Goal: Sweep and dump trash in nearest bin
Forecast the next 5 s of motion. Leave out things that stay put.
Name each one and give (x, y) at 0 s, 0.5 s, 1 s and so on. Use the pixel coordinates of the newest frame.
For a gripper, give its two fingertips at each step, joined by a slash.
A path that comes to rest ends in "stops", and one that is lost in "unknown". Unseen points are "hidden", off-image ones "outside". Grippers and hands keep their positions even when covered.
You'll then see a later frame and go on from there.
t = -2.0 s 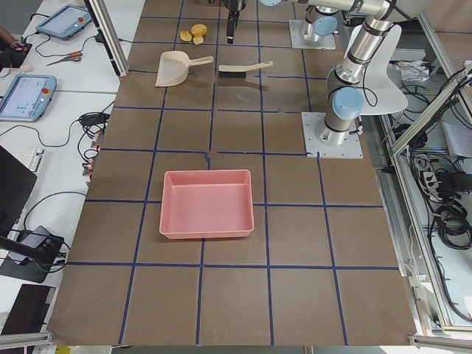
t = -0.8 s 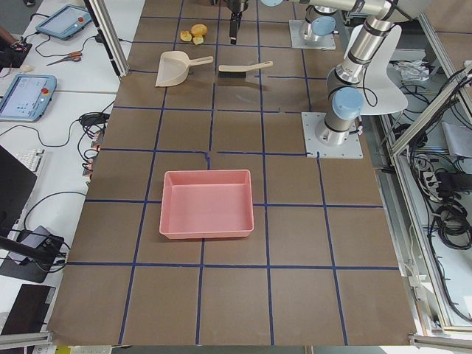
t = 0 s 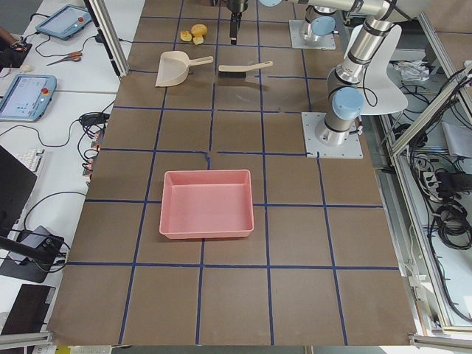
beige brush with black bristles: (242, 69) (242, 69) (242, 69) (242, 69) (242, 69) (242, 69) (242, 69) (242, 66) (242, 63) (241, 57) (235, 50)
robot's left gripper: (234, 45)/(237, 31) (236, 46)/(239, 32) (256, 49)/(259, 36) (263, 58)/(266, 48) (267, 67)/(269, 57) (267, 70)/(269, 61) (266, 69)/(268, 62) (266, 66)/(267, 64) (266, 64)/(267, 62) (268, 56)/(269, 54) (263, 47)/(264, 44)

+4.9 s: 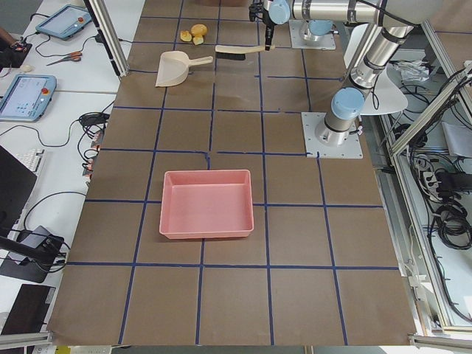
beige brush with black bristles: (240, 52) (216, 43) (192, 34) (187, 34) (187, 35) (188, 36) stops
beige dustpan: (178, 68) (178, 68) (178, 68) (178, 68) (178, 68) (178, 68) (178, 68) (177, 67) (177, 66) (174, 53) (171, 29)
robot's left gripper: (268, 50)/(268, 48) (240, 33)/(240, 30) (222, 32)/(223, 29) (221, 33)/(221, 30) (221, 34)/(222, 31) stops
robot's right gripper: outside outside (215, 1)/outside (205, 38)/(205, 27) (207, 58)/(207, 46) (208, 67)/(207, 54) (207, 68)/(208, 56) (206, 68)/(208, 58) (206, 65)/(207, 61) (202, 58)/(203, 54) (198, 26)/(197, 22)

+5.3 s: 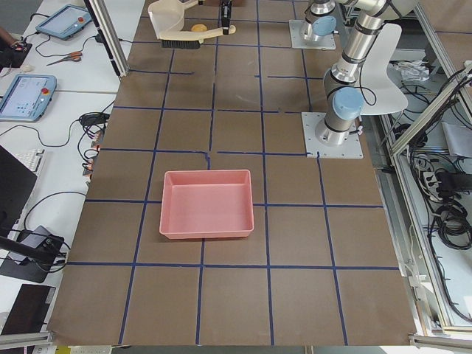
beige brush with black bristles: (192, 38) (196, 36) (201, 34) (205, 32) (203, 34) (202, 36) (201, 37) stops
beige dustpan: (169, 15) (179, 11) (190, 6) (201, 2) (201, 7) (201, 12) (201, 16) stops
robot's right gripper: (201, 6)/(199, 2) outside outside outside outside outside outside stops

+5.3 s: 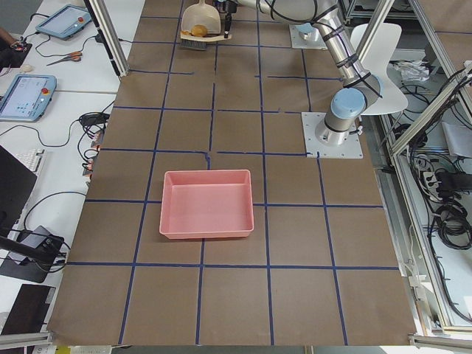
beige brush with black bristles: (202, 41) (202, 39) (203, 38) (204, 31) (206, 22) (207, 16) (208, 10) (210, 10) (222, 20) (231, 32) (235, 45)
round orange food piece: (199, 30) (199, 30) (199, 29) (201, 23) (203, 17) (204, 15) (203, 15) (203, 15) (203, 15) (203, 15) hidden
yellow food chunk: (186, 35) (186, 35) (185, 34) (186, 29) (186, 23) (186, 22) (185, 23) (184, 23) (185, 23) (185, 23) hidden
robot's left gripper: (226, 39)/(226, 38) (226, 38)/(226, 37) (227, 38)/(227, 37) (227, 36)/(228, 35) (225, 30)/(226, 29) (224, 26)/(226, 25) (225, 19)/(227, 19) (226, 16)/(228, 15) (240, 17)/(242, 16) (257, 34)/(258, 33) (267, 53)/(267, 51)

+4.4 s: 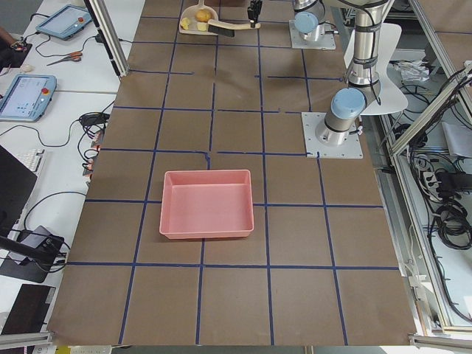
beige brush with black bristles: (230, 28) (234, 41) (237, 55) (240, 65) (240, 66) stops
robot's left gripper: (252, 28)/(254, 26) (265, 48)/(266, 47) (267, 58)/(267, 56) (265, 62)/(265, 59) (265, 62)/(265, 59) (266, 64)/(266, 62) (266, 65)/(266, 63) (267, 67)/(266, 65) (267, 69)/(266, 61) (265, 67)/(264, 58) (252, 50)/(253, 40)

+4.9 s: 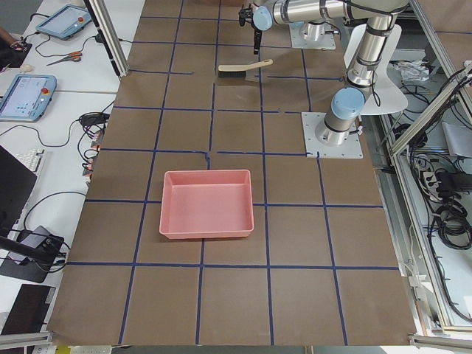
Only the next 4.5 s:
beige dustpan: hidden hidden hidden hidden hidden hidden hidden (173, 18) (174, 37) (176, 56)
robot's left gripper: (255, 54)/(256, 44) (237, 43)/(239, 31) (221, 51)/(225, 37) (225, 49)/(227, 34) (229, 48)/(232, 34) stops
robot's right gripper: outside outside outside outside outside outside outside (203, 2)/outside (205, 24)/(203, 20) (207, 46)/(206, 41)

